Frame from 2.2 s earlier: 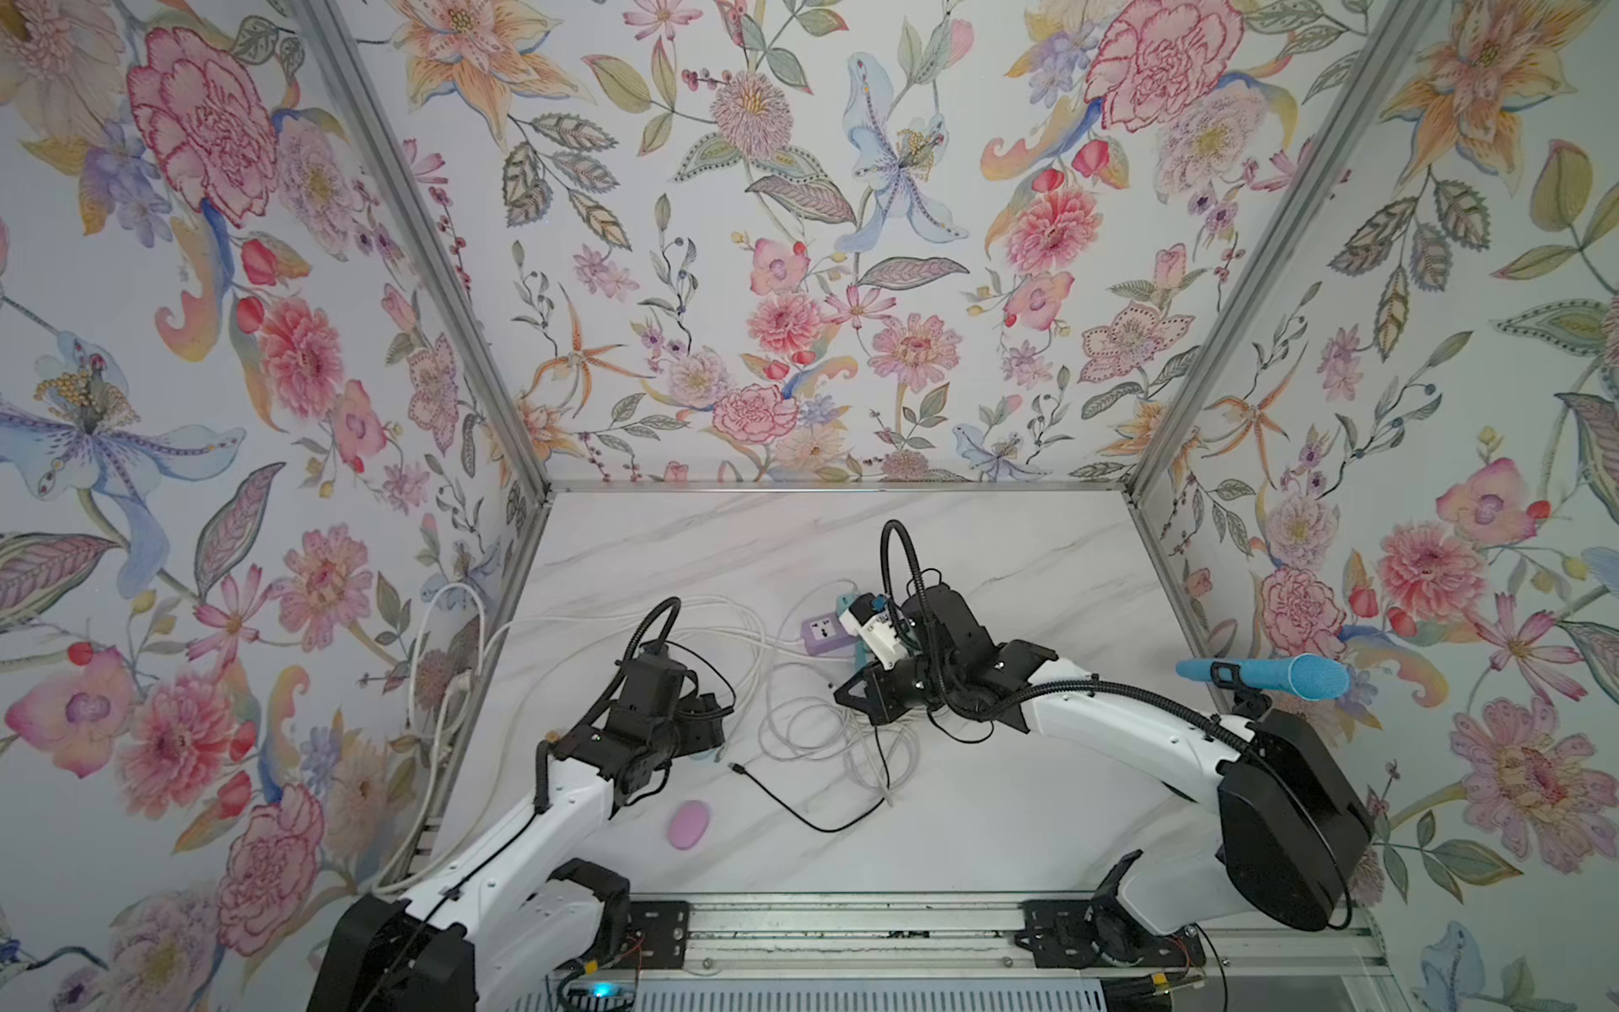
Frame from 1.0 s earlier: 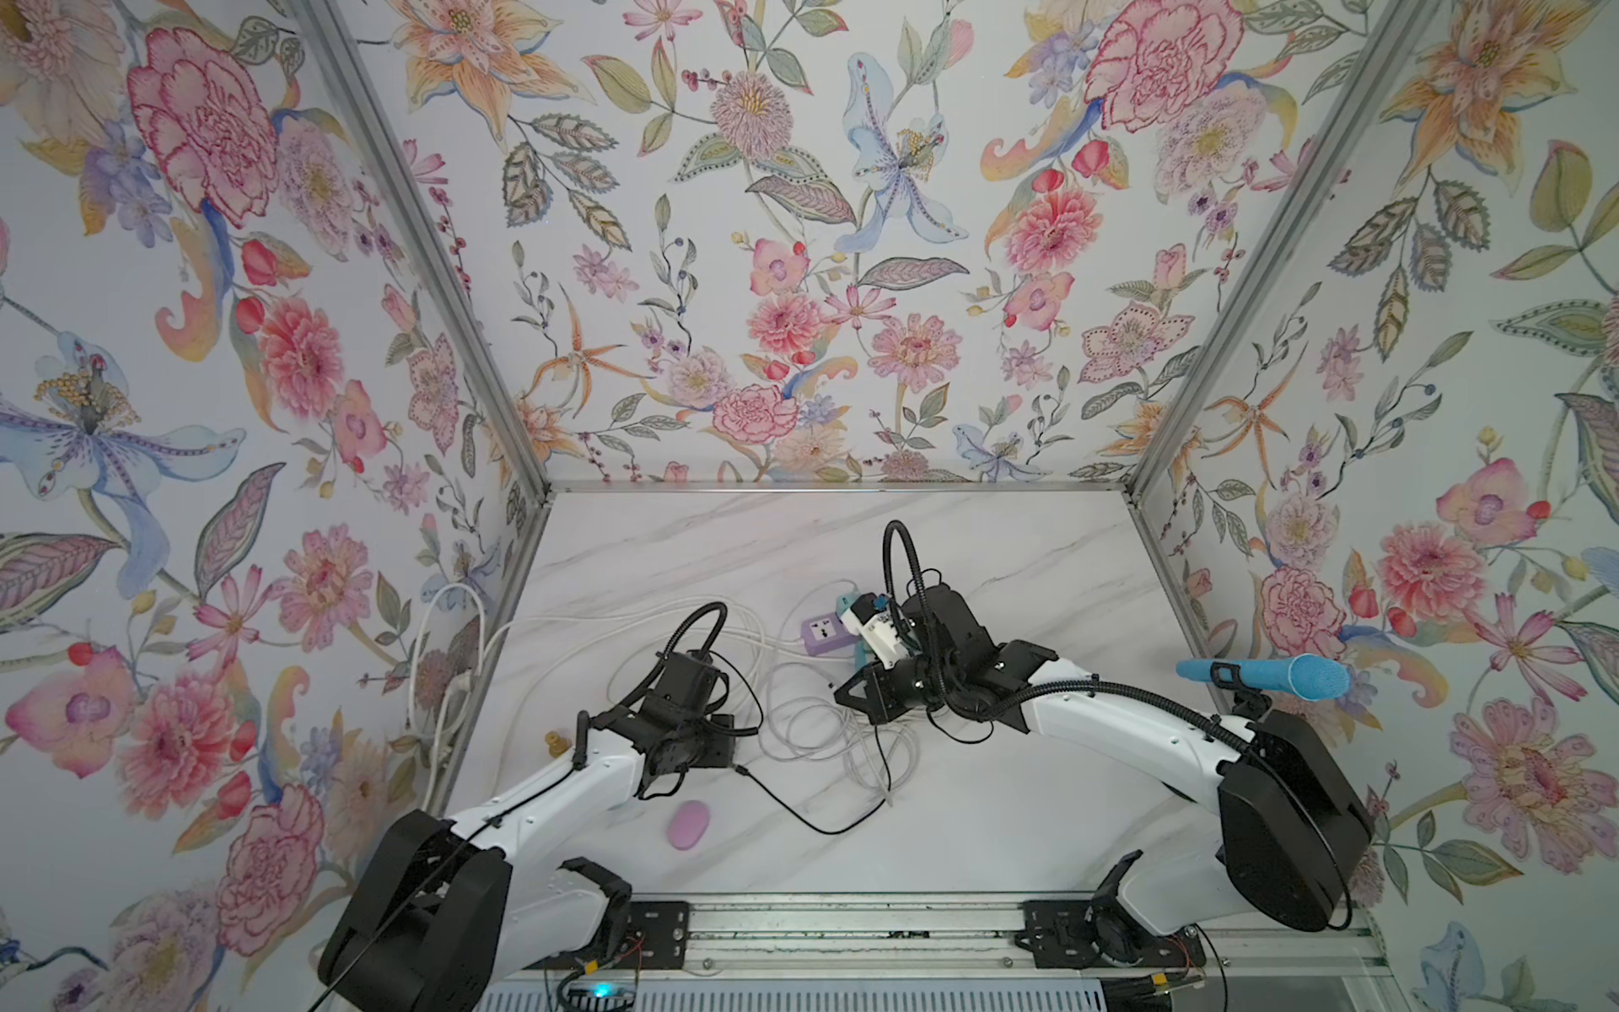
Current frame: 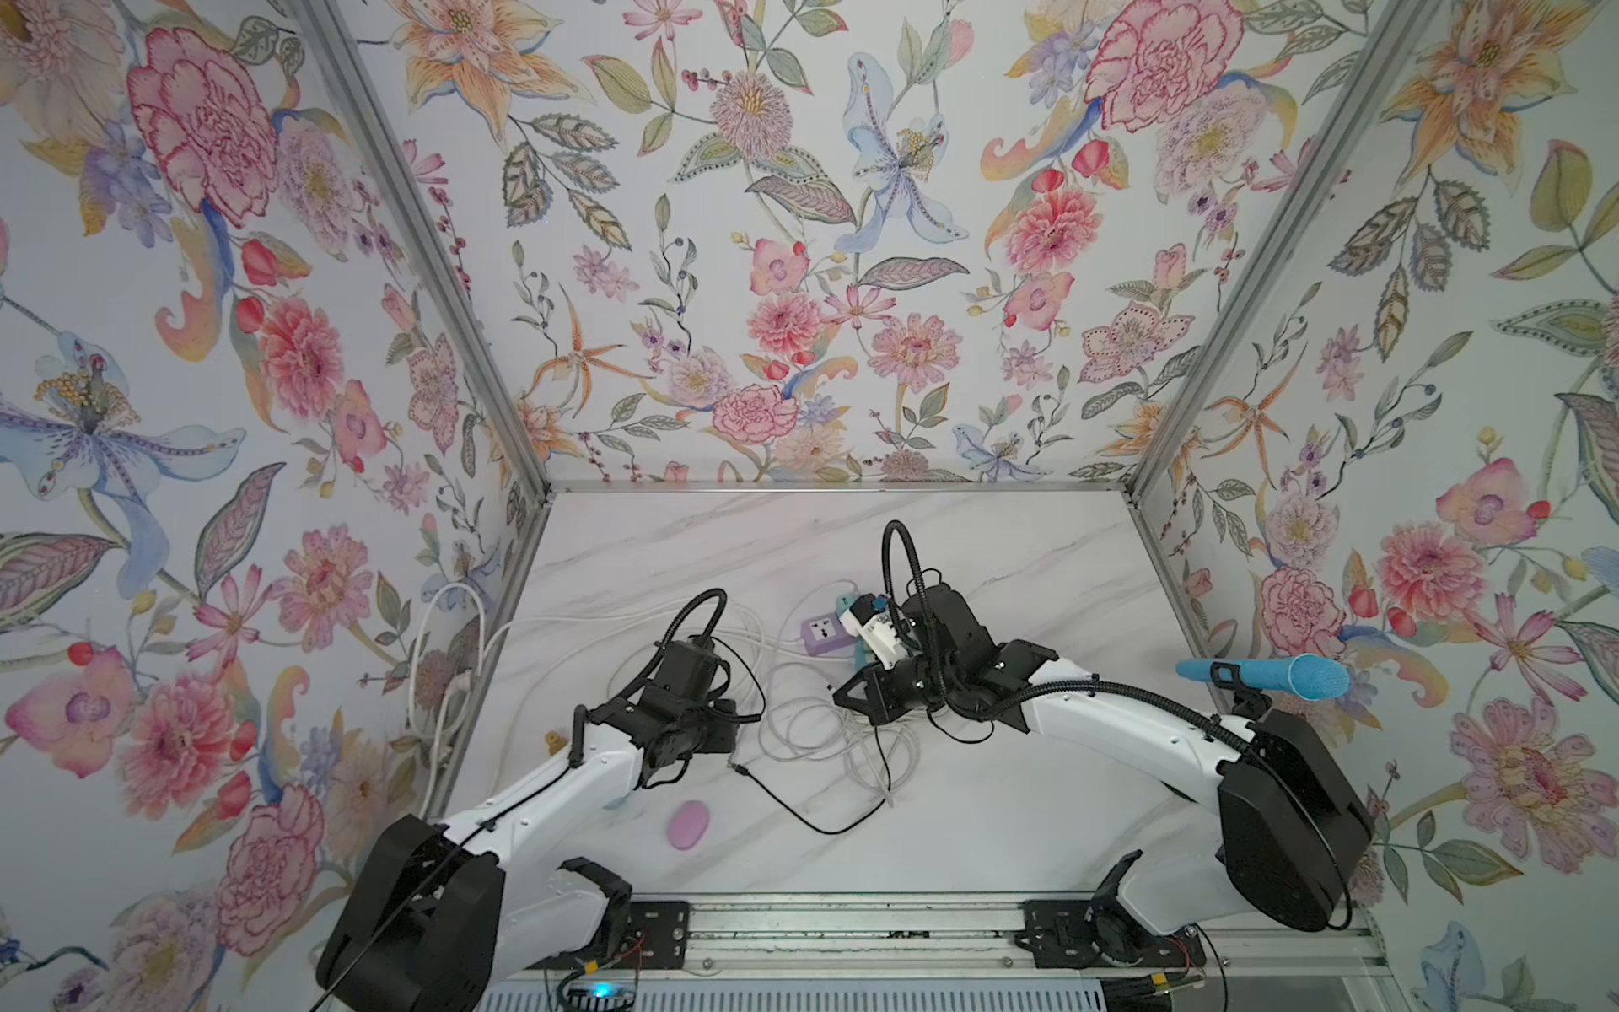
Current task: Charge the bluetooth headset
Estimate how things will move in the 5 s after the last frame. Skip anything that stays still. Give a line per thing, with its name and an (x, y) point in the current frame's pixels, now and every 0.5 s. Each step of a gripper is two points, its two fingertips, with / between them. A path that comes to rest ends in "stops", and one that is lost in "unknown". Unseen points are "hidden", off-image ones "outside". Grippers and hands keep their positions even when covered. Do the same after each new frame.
robot's left gripper: (713, 724)/(737, 723) (763, 646)/(783, 653) (789, 646)/(805, 657) stops
robot's right gripper: (835, 699)/(835, 699) (815, 705)/(815, 705) (814, 686)/(814, 686) (816, 680)/(817, 680) (819, 679)/(819, 679) (811, 686)/(811, 686) (816, 677)/(816, 677) (810, 684)/(810, 684) stops

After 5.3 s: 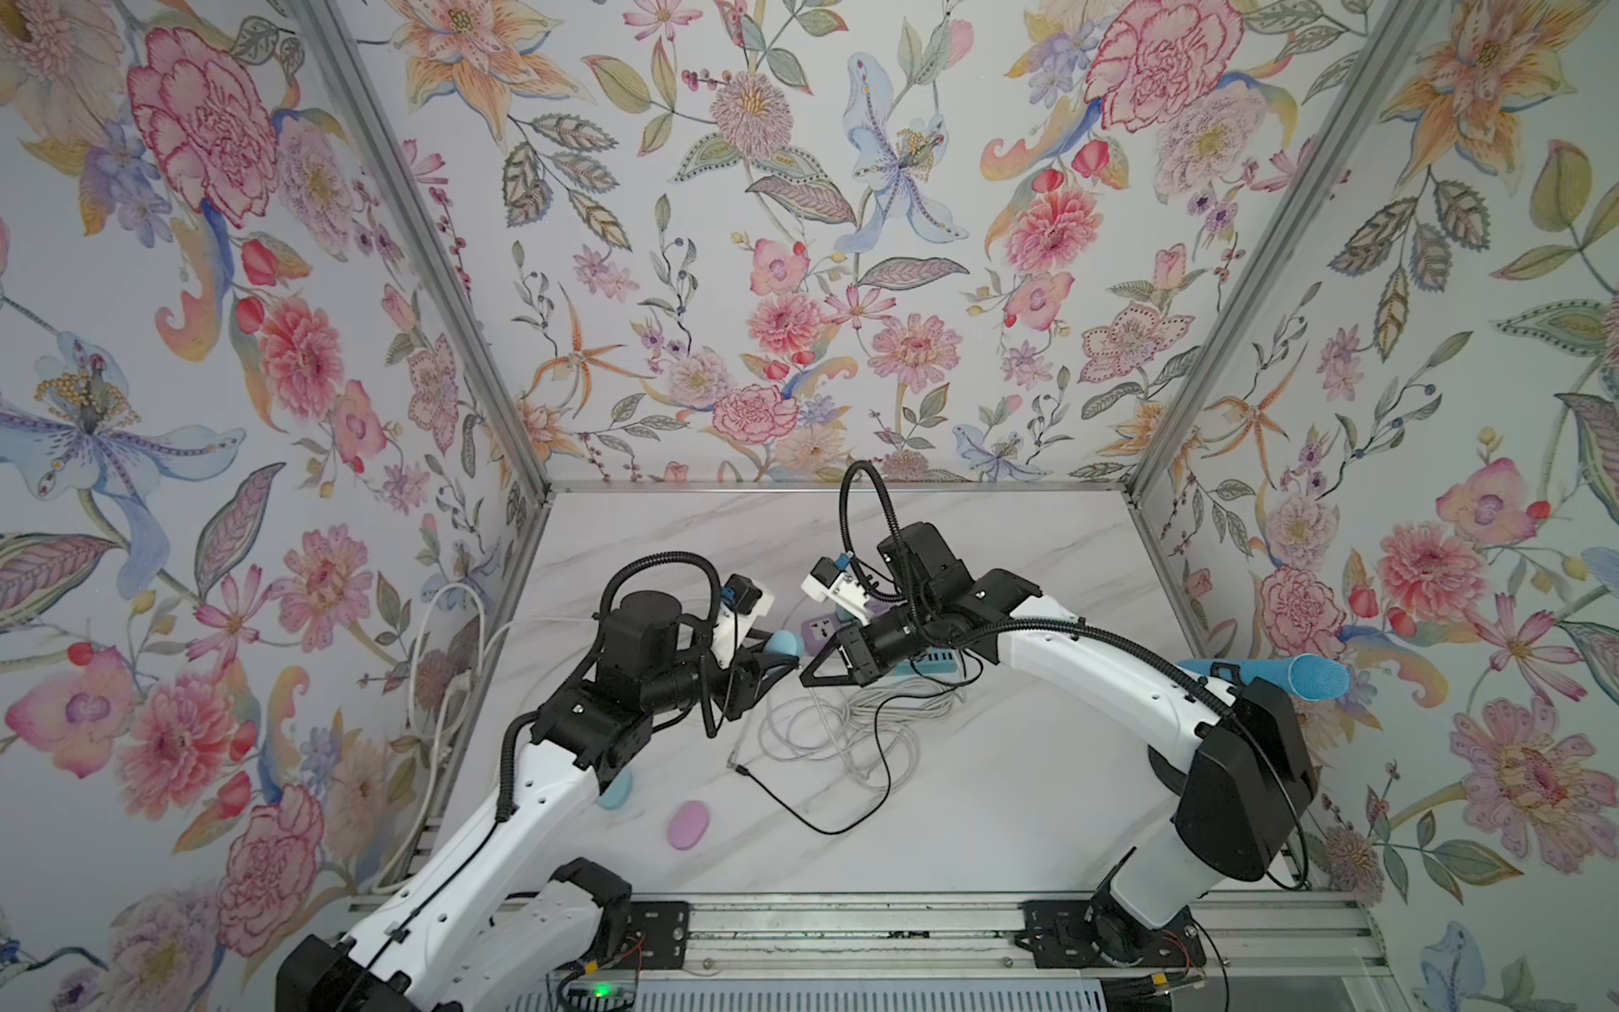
light blue earbud case: (782, 645) (794, 641) (808, 638) (820, 646) (826, 658) (827, 657) (827, 655) (822, 658) (817, 648) (825, 641) (828, 639)
robot's left gripper: (780, 644)/(797, 662) (792, 645)/(808, 666) (808, 637)/(825, 659) (818, 637)/(836, 660) (819, 650)/(835, 672) (823, 653)/(838, 674) (822, 650)/(837, 671) (820, 654)/(834, 676) (817, 645)/(832, 667) stops
robot's right gripper: (803, 680)/(803, 680) (815, 680)/(815, 680) (824, 670)/(824, 670) (842, 657)/(848, 655) (870, 662)/(884, 651) (841, 692)/(853, 681) (839, 702)/(847, 696) (842, 699)/(842, 699) (836, 689)/(837, 689) (844, 684)/(844, 684) (845, 660)/(845, 660)

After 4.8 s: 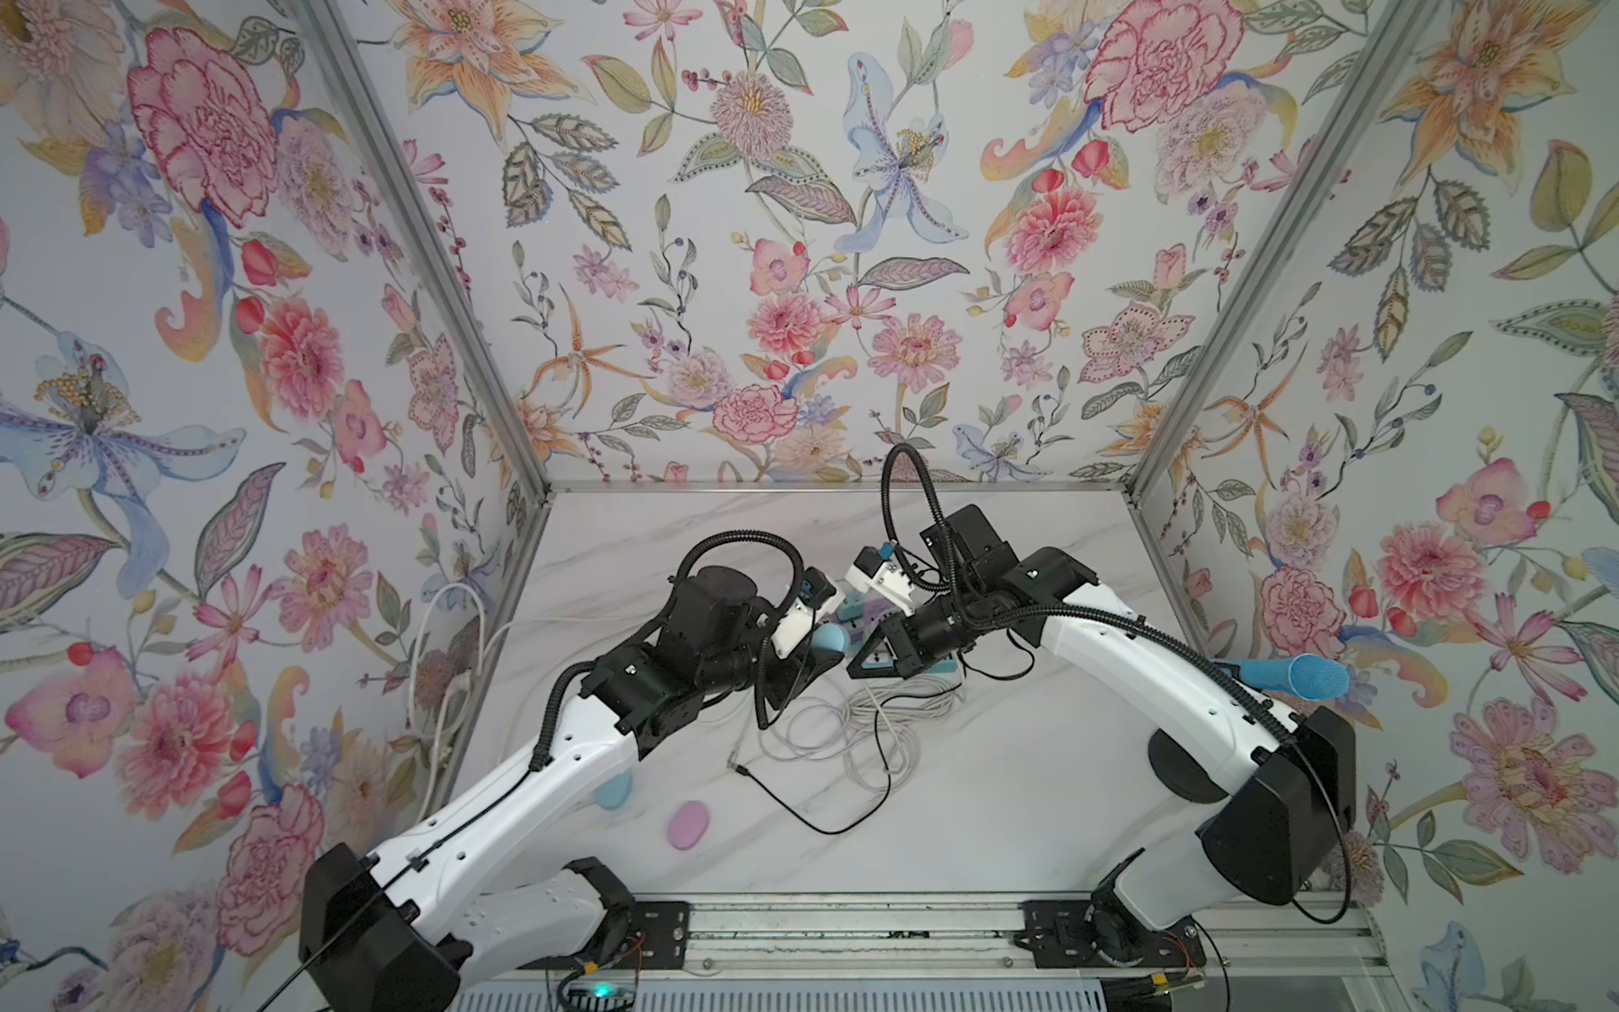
robot's left gripper: (826, 638)/(843, 661) (826, 640)/(843, 662) (837, 657)/(854, 679) (828, 627)/(849, 644) (826, 623)/(848, 638) (825, 622)/(847, 638) (829, 626)/(850, 643) (819, 626)/(840, 642) (713, 663)/(736, 664) (708, 666)/(730, 665) (697, 657)/(733, 657)
robot's right gripper: (850, 669)/(851, 669) (844, 660)/(844, 660) (877, 609)/(892, 602) (861, 675)/(877, 664) (864, 657)/(869, 654) (855, 654)/(855, 654) (850, 655)/(850, 655) (858, 644)/(873, 640) (892, 617)/(909, 611) (889, 629)/(907, 623) (889, 639)/(907, 634)

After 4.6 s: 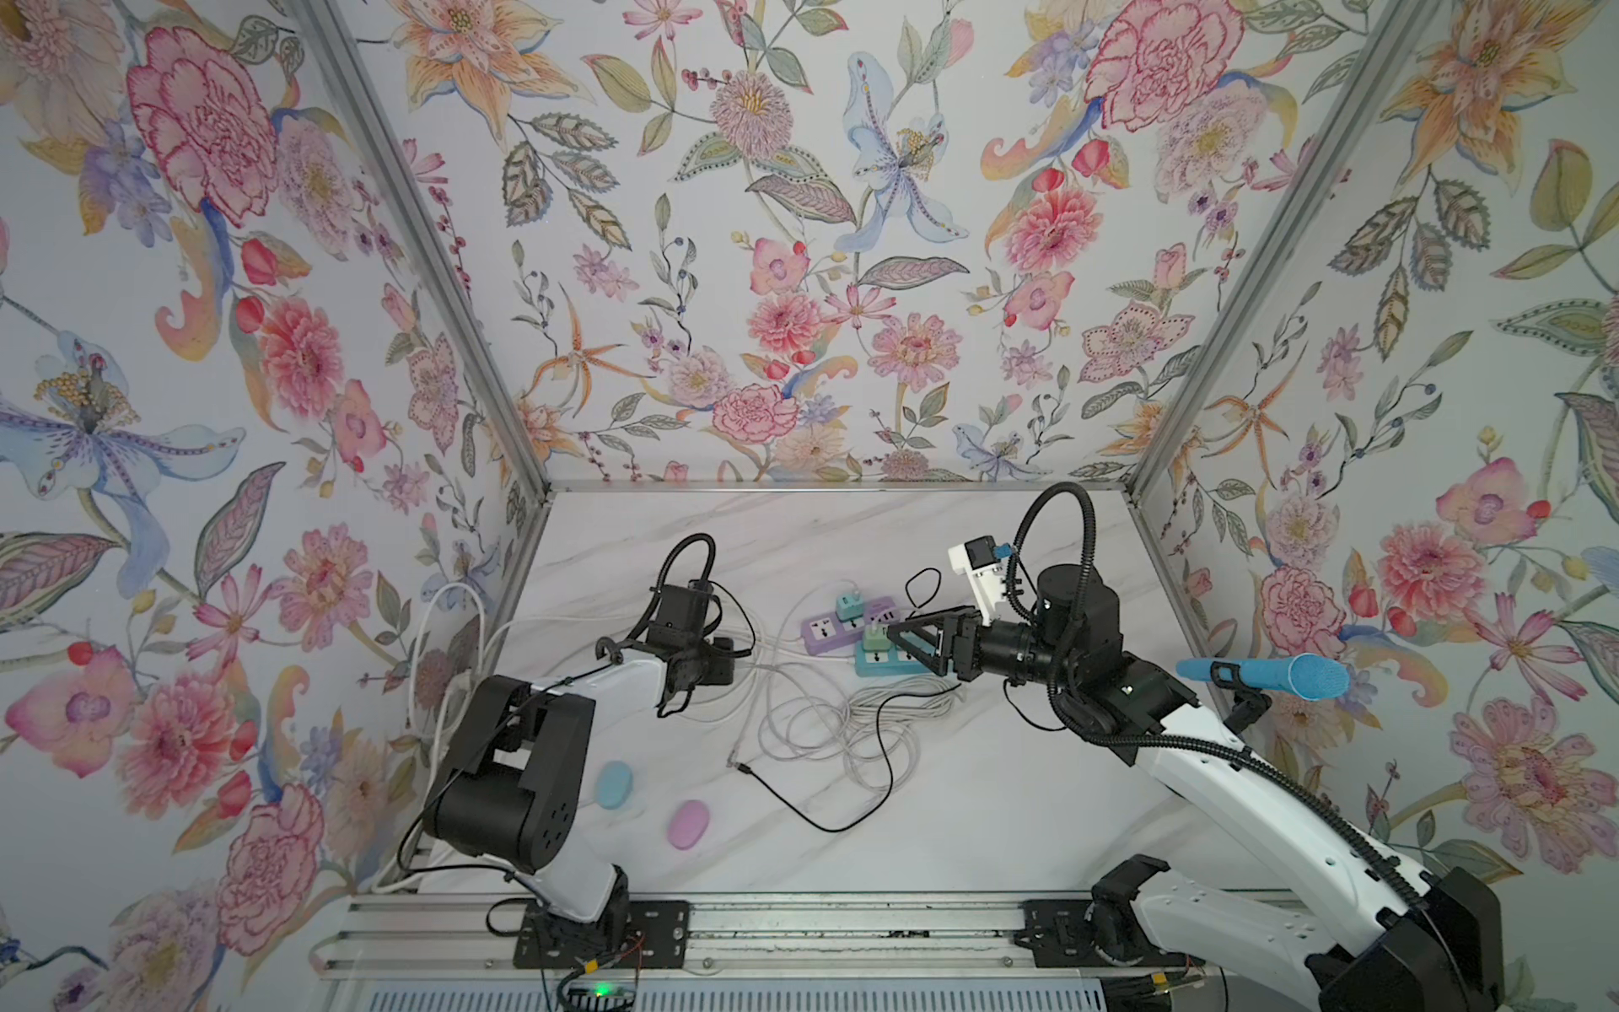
robot's left gripper: (709, 659)/(731, 658) (695, 656)/(731, 656) (654, 594)/(697, 591) (625, 651)/(668, 640) (603, 663)/(649, 647) (602, 666)/(648, 650) (642, 676)/(680, 666) (653, 677)/(689, 667) stops
robot's right gripper: (889, 631)/(907, 625) (888, 643)/(905, 637) (828, 779)/(842, 753) (783, 813)/(796, 786) (747, 777)/(756, 760) (755, 763)/(755, 763) (782, 743)/(791, 730) (843, 833)/(852, 806) (837, 838)/(841, 816) (838, 827)/(838, 826) (832, 762)/(832, 762)

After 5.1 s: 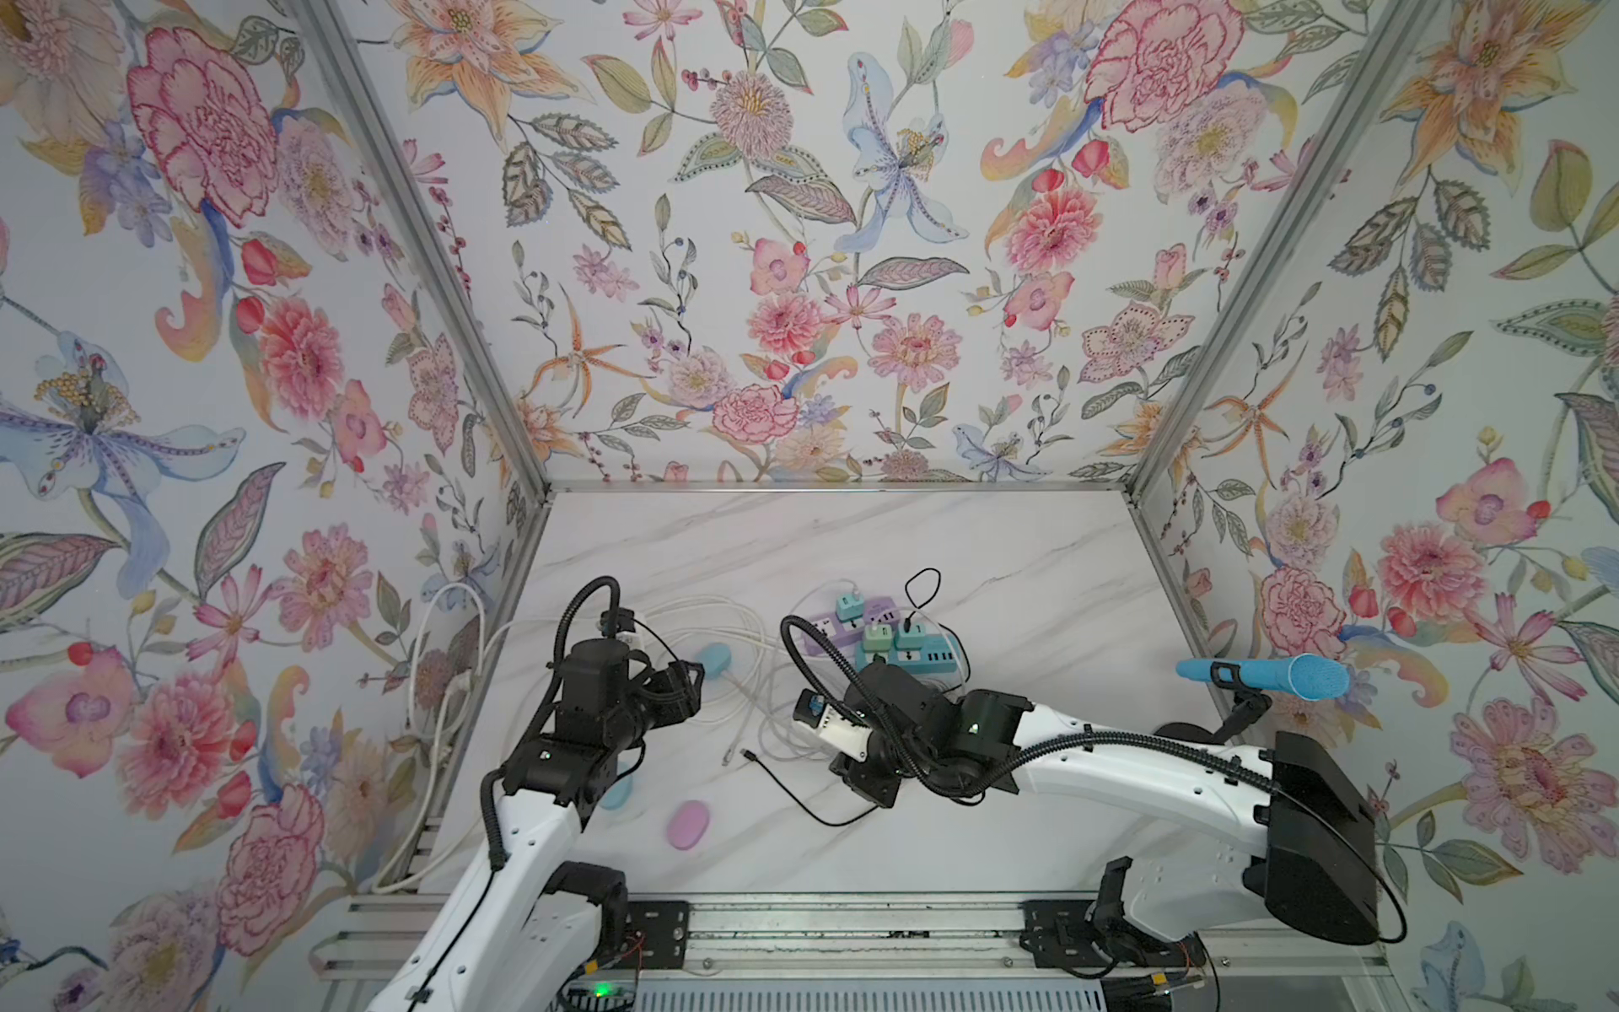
robot's left gripper: (665, 679)/(701, 669) (669, 677)/(704, 666) (669, 676)/(705, 665) (670, 677)/(707, 666) (689, 670)/(725, 655) (698, 663)/(729, 647) (694, 677)/(725, 661) (684, 691)/(718, 674) stops
robot's right gripper: (833, 770)/(840, 753) (864, 813)/(870, 783) (862, 828)/(864, 799) (856, 798)/(856, 797) (840, 747)/(840, 747) (823, 752)/(823, 750) (769, 773)/(769, 773) (762, 741)/(768, 732) stops

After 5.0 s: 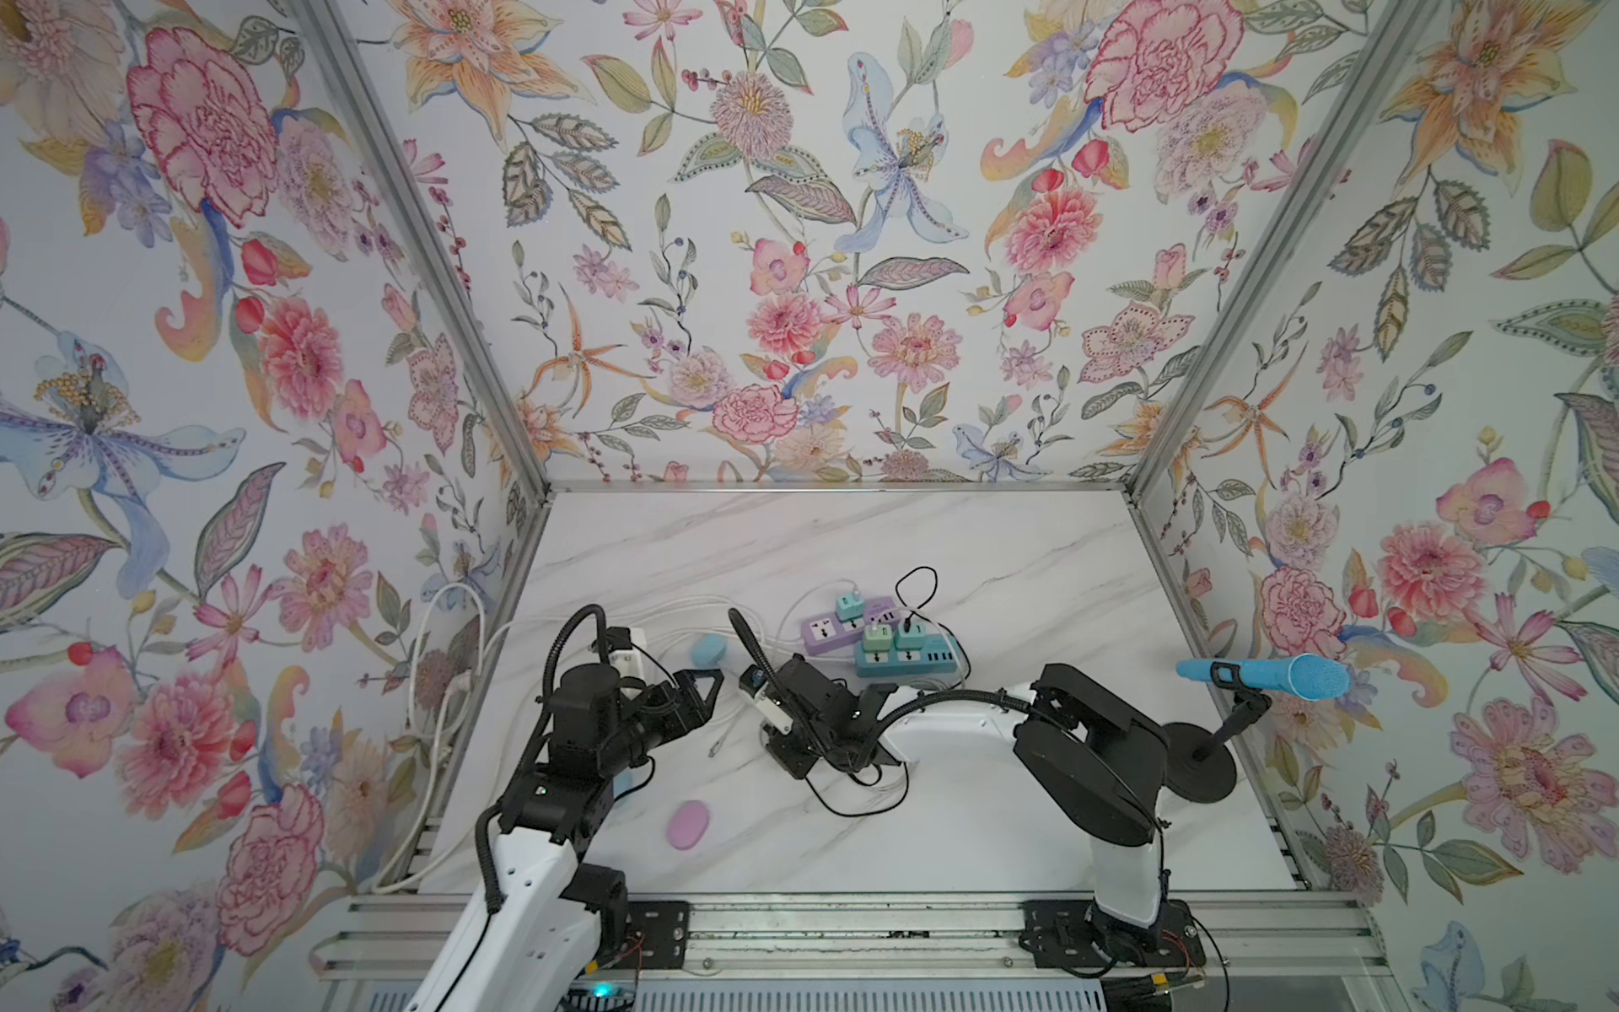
black charging cable: (880, 726) (880, 726) (877, 712) (875, 703) (874, 702) (873, 705) (874, 707) (878, 704) (885, 699) stops
robot's left gripper: (684, 692)/(719, 675) (683, 691)/(718, 673) (695, 671)/(726, 657) (746, 657)/(772, 654) (745, 657)/(768, 655) (759, 668)/(767, 668) (764, 659)/(764, 659) (772, 650)/(772, 650) (779, 643)/(779, 643) (781, 634)/(781, 634) (770, 633)/(785, 635)
robot's right gripper: (773, 741)/(779, 733) (774, 738)/(774, 737) (768, 695)/(768, 695) (784, 680)/(784, 680) (773, 688)/(773, 688) (766, 688)/(766, 688) (771, 685)/(779, 676) (789, 674)/(799, 658) (781, 663)/(783, 654) stops

